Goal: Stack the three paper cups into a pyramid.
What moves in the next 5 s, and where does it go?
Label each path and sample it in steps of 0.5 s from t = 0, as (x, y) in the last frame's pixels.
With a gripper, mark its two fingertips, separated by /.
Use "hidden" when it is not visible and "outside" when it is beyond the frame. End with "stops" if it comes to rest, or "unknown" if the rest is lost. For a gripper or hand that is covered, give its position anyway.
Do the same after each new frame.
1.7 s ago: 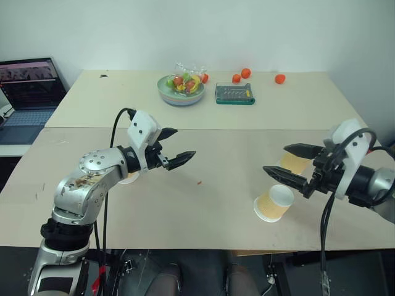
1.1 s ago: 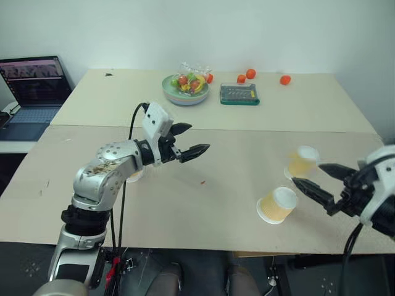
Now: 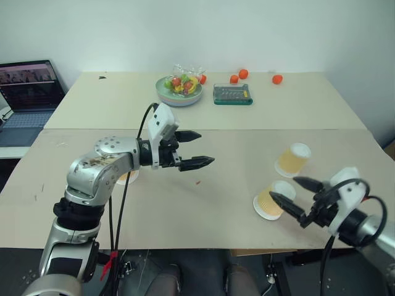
yellow paper cup: (274, 200) (271, 203) (270, 202) (257, 173) (223, 166) (204, 173) (202, 176) (199, 176) (197, 176) stops
yellow paper cup: (293, 160) (293, 160) (293, 160) hidden (293, 159) (295, 160) (299, 161) (291, 159) (291, 158) (288, 156) (285, 153)
left gripper: (215, 159)/(202, 136) (214, 163)/(201, 140) (213, 165)/(200, 142) (205, 170)/(193, 146) (199, 172)/(187, 148) (201, 173)/(187, 149) (204, 175)/(191, 150) (205, 170)/(193, 145) (207, 166)/(195, 140) stops
right gripper: (269, 192)/(293, 178) (264, 199)/(287, 186) (263, 201)/(284, 188) (250, 174)/(270, 160) (216, 168)/(231, 152) (211, 150)/(224, 134) (231, 107)/(246, 93) (278, 156)/(299, 145) (291, 170)/(313, 160) (282, 156)/(304, 147) (275, 149)/(295, 137)

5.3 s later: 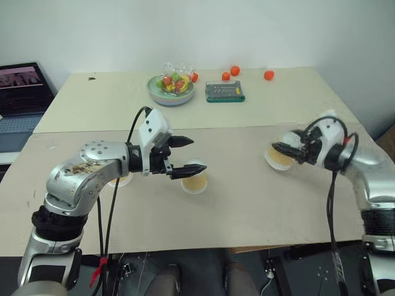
yellow paper cup: (194, 176) (193, 176) (189, 176) stops
yellow paper cup: (283, 152) (242, 160) (220, 171) (216, 174) (216, 176) stops
left gripper: (207, 166)/(194, 142) (206, 168)/(193, 143) (206, 169)/(194, 143) (206, 169)/(194, 143) (206, 168)/(193, 143) (206, 167)/(193, 143) (175, 158)/(158, 136) (125, 142)/(100, 126) (102, 186)/(76, 177) (115, 185)/(89, 177) (120, 176)/(95, 170)
right gripper: (271, 144)/(290, 131) (229, 157)/(242, 140) (208, 168)/(218, 150) (205, 164)/(216, 147) (209, 154)/(221, 136) (213, 144)/(226, 125) (229, 156)/(239, 135) (230, 161)/(237, 141) (225, 163)/(231, 144) (228, 161)/(235, 141) (231, 159)/(239, 138)

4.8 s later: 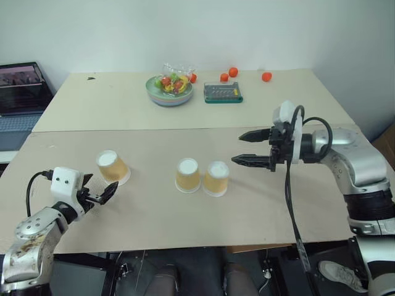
yellow paper cup: (114, 168) (114, 168) (124, 147) (158, 117) (191, 126) (199, 146) (201, 155) stops
left gripper: (118, 181)/(93, 174) (122, 168)/(98, 164) (136, 141)/(111, 136) (171, 113)/(150, 101) (204, 126)/(188, 109) (211, 148)/(197, 127) (214, 159)/(202, 135) (215, 162)/(206, 135) (218, 157)/(208, 132) (222, 151)/(211, 125) (202, 118)/(186, 96)
right gripper: (231, 159)/(238, 138) (232, 159)/(240, 139) (232, 162)/(240, 141) (234, 168)/(243, 148) (238, 175)/(250, 154) (239, 175)/(251, 156) (239, 176)/(252, 156) (240, 175)/(252, 155) (241, 173)/(253, 154) (241, 171)/(254, 152) (250, 168)/(264, 150)

